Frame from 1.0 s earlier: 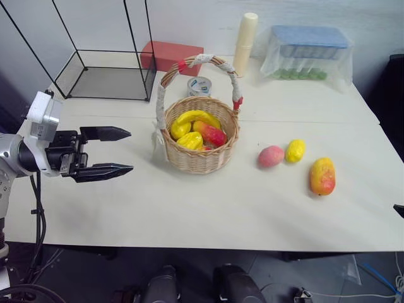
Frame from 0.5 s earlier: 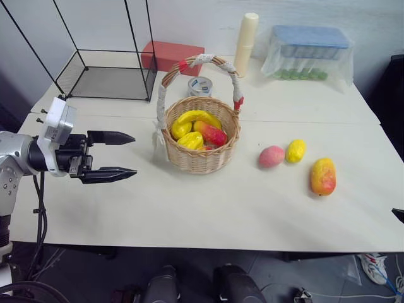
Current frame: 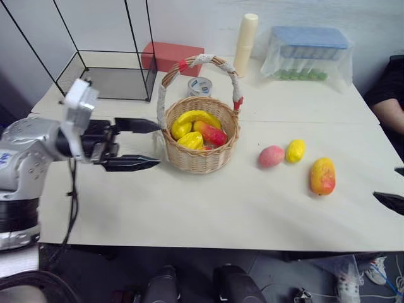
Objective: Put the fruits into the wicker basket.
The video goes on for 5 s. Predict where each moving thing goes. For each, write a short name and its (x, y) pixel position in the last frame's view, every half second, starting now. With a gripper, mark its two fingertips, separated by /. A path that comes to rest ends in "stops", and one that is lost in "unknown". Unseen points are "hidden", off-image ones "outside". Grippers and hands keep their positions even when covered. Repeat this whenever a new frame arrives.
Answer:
pink peach: (271, 157) (271, 157) (270, 152) (257, 145) (230, 140) (204, 134) (213, 135) (211, 135) (212, 135) (216, 136) (211, 135)
yellow lemon: (295, 151) (295, 151) (295, 151) (295, 151) (295, 151) (295, 151) (292, 147) (266, 130) (212, 123) (192, 135) (185, 141)
left gripper: (162, 127)/(160, 162) (216, 129)/(210, 166) (210, 123)/(207, 159) (200, 115)/(203, 151) (195, 114)/(199, 149) (190, 113)/(196, 146) (206, 113)/(210, 149) (195, 111)/(201, 145) (193, 107)/(201, 142) (199, 110)/(206, 145) (213, 117)/(218, 153)
right gripper: (372, 193)/(394, 169) (272, 165)/(283, 139) (266, 161)/(278, 142) (265, 152)/(279, 136) (272, 142)/(291, 127) (278, 131)/(304, 118) (279, 145)/(295, 140) (255, 133)/(270, 125) (201, 128)/(217, 116) (259, 121)/(281, 113) (315, 153)/(334, 147)

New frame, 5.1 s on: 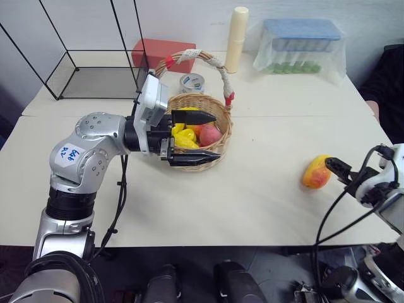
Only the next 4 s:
pink peach: (210, 135) (209, 136) (206, 135) (206, 136) (207, 137) (208, 137) (231, 140) (318, 157) (327, 167)
yellow lemon: (184, 141) (184, 143) (180, 141) (179, 143) (179, 145) (179, 145) (196, 132) (283, 138) (293, 148)
orange-red mango: (318, 172) (318, 171) (251, 134) (186, 120) (191, 127) (191, 127) (218, 124) (313, 139) (324, 148)
wicker basket with fruit: (200, 122) (200, 122) (200, 122) (200, 122) (198, 122) (187, 120) (218, 116) (314, 128) (326, 137)
left gripper: (217, 118)/(221, 155) (217, 114)/(221, 154) (194, 105)/(202, 143) (152, 107)/(163, 138) (156, 100)/(169, 133) (164, 95)/(177, 128) (172, 100)/(182, 134) (189, 103)/(196, 136) (195, 105)/(199, 140)
right gripper: (325, 161)/(343, 155) (304, 169)/(321, 163) (239, 139)/(255, 134) (179, 125)/(196, 116) (204, 117)/(224, 106) (208, 102)/(218, 98) (251, 101)/(261, 98) (353, 122)/(366, 117) (393, 143)/(403, 129)

